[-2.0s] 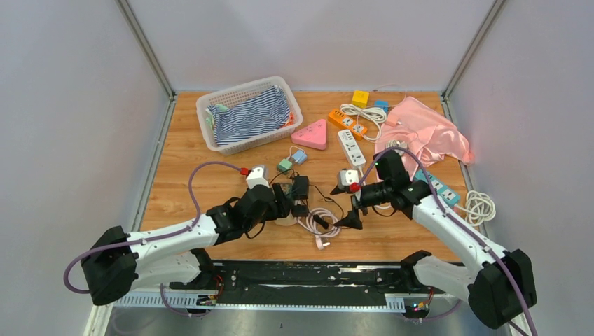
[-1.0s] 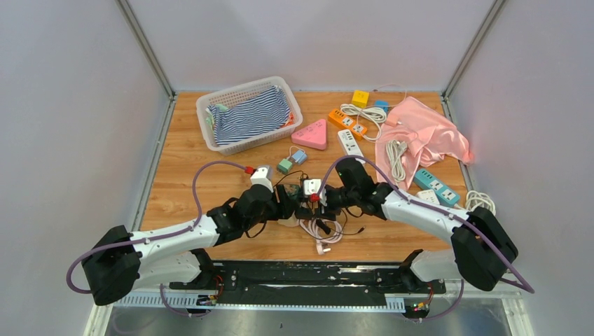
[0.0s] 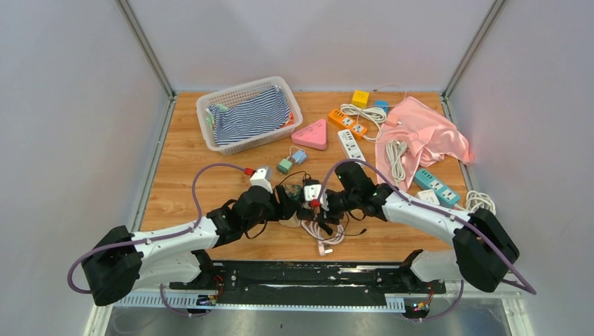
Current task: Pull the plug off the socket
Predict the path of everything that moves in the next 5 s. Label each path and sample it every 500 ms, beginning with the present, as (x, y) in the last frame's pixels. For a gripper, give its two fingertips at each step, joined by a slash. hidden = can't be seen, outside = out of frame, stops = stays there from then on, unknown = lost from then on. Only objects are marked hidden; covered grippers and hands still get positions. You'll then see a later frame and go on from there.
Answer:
robot's left gripper: (284, 206)/(298, 206) (279, 209)/(293, 210) (280, 206)/(293, 206) (281, 205)/(295, 205) (282, 205)/(295, 204) (282, 205)/(295, 204) (282, 205)/(295, 205) (282, 205)/(295, 205) (280, 207)/(292, 208) (276, 206)/(293, 211) (279, 190)/(298, 196)
robot's right gripper: (315, 221)/(313, 206) (321, 225)/(316, 205) (321, 198)/(326, 192) (313, 190)/(319, 194) (308, 191)/(312, 193) (307, 188)/(312, 193) (312, 180)/(316, 185) (305, 190)/(309, 193) stops

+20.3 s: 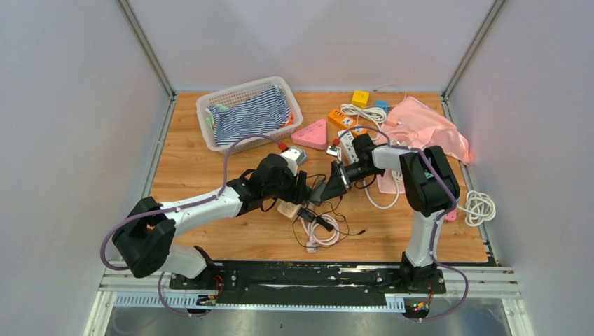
coiled pinkish-white power cord: (322, 231) (329, 227) (327, 229) (318, 230) (317, 232) (317, 234) (313, 236) stops
robot's right gripper: (322, 198)/(323, 198) (324, 193)/(326, 191) (324, 195)/(325, 195) (313, 192)/(315, 194) (310, 189)/(311, 191) (314, 191)/(316, 192) (316, 198)/(317, 200) stops

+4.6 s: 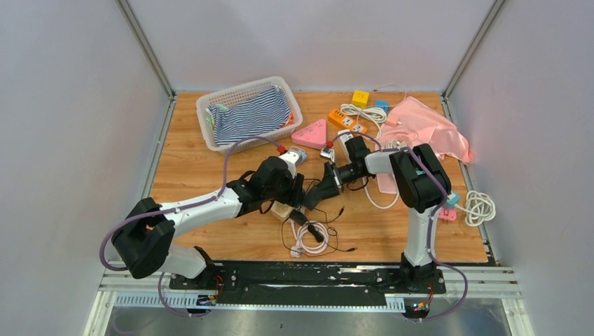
dark green cube socket: (299, 196) (299, 194) (299, 193) (301, 193) (300, 194) (301, 193) (308, 190) (312, 191) (308, 191) (302, 191) (297, 193)
large black plug adapter: (313, 198) (313, 195) (313, 193) (315, 193) (313, 195) (314, 194) (323, 189) (326, 191) (323, 190) (317, 190) (312, 191)
beige cube socket: (281, 211) (282, 209) (283, 208) (284, 208) (283, 209) (285, 208) (294, 206) (298, 208) (295, 208) (290, 209) (285, 210)
small black plug adapter: (298, 217) (298, 215) (300, 213) (302, 213) (300, 215) (302, 215) (311, 211) (315, 213) (312, 213) (308, 214) (303, 215)
coiled pinkish-white power cord: (310, 239) (311, 236) (313, 234) (315, 234) (313, 235) (315, 234) (325, 230) (329, 232) (328, 232) (323, 232) (318, 233)
robot's left gripper: (289, 190)/(302, 196) (291, 190)/(305, 197) (289, 187)/(303, 193) (289, 188)/(303, 194) (290, 188)/(304, 193) (290, 187)/(304, 193) (298, 184)/(311, 189) (302, 186)/(315, 191) (300, 187)/(313, 192) (293, 185)/(307, 188) (289, 188)/(302, 191)
robot's right gripper: (314, 198)/(315, 199) (318, 202)/(319, 203) (317, 195)/(318, 196) (314, 197)/(315, 199) (309, 198)/(311, 202) (310, 198)/(310, 201) (323, 195)/(321, 195) (328, 197)/(326, 197) (324, 197)/(322, 197) (319, 193)/(315, 193) (316, 197)/(310, 195)

